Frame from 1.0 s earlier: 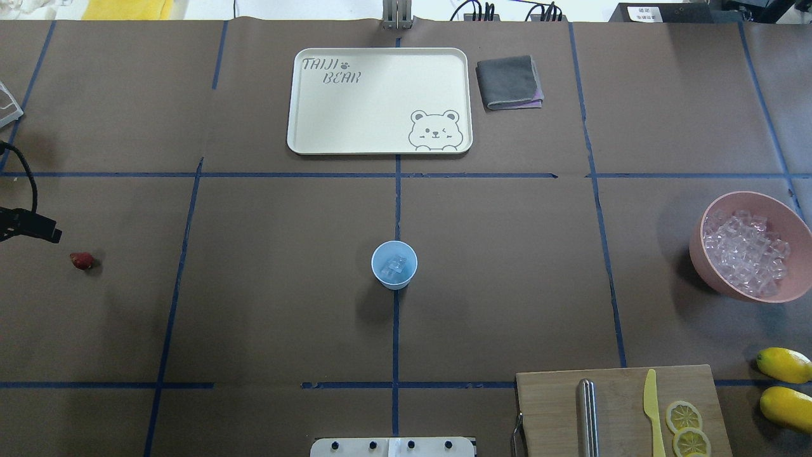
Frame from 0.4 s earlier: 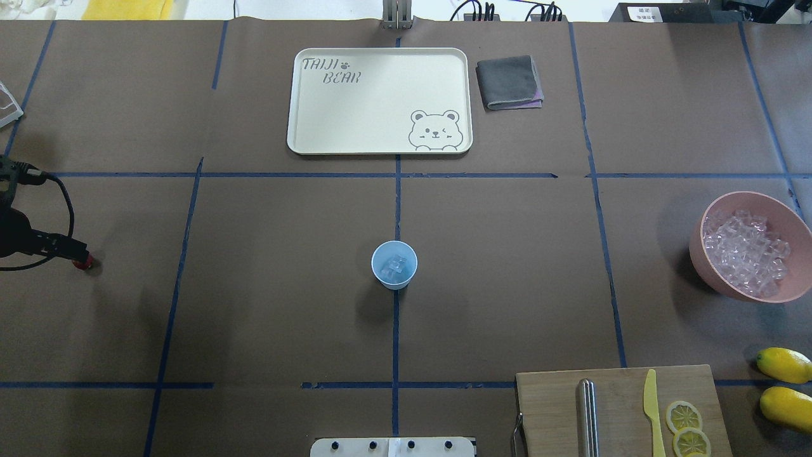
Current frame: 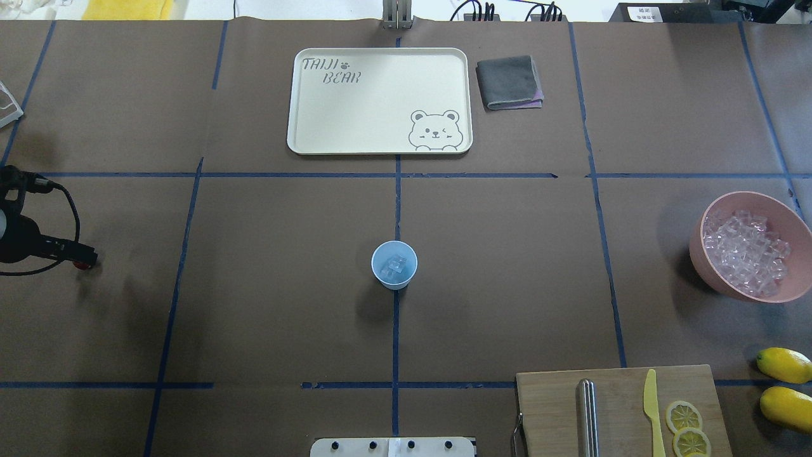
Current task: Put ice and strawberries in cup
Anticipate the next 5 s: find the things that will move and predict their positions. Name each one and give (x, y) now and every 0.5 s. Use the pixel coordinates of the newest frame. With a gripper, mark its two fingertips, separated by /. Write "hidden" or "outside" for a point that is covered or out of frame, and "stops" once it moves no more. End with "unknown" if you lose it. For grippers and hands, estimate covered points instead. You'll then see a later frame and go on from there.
red strawberry: (82, 260) (82, 260) (85, 260) (88, 259) (100, 252) (125, 236) (229, 228) (342, 246) (375, 257) (387, 267) (396, 273)
black robot gripper: (95, 255)/(93, 264) (96, 257)/(93, 266) (97, 256)/(93, 265) (98, 255)/(93, 264) (109, 247)/(102, 255) (136, 231)/(127, 237) (239, 225)/(223, 226) (351, 243)/(335, 244) (384, 253)/(367, 254) (397, 260)/(378, 262) (388, 261)/(369, 264)

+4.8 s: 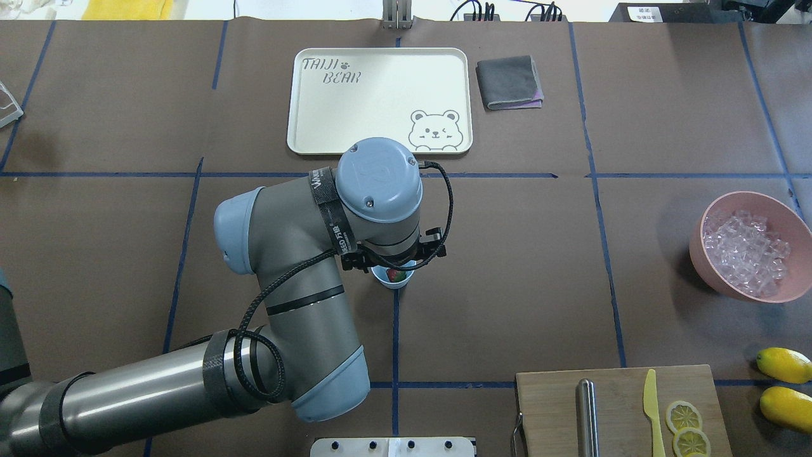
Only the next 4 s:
black robot gripper: (406, 265)/(386, 267) (348, 252)/(332, 258) (291, 239)/(279, 249) (215, 224)/(207, 237) (94, 211)/(87, 221) (23, 206)/(15, 216) outside outside outside

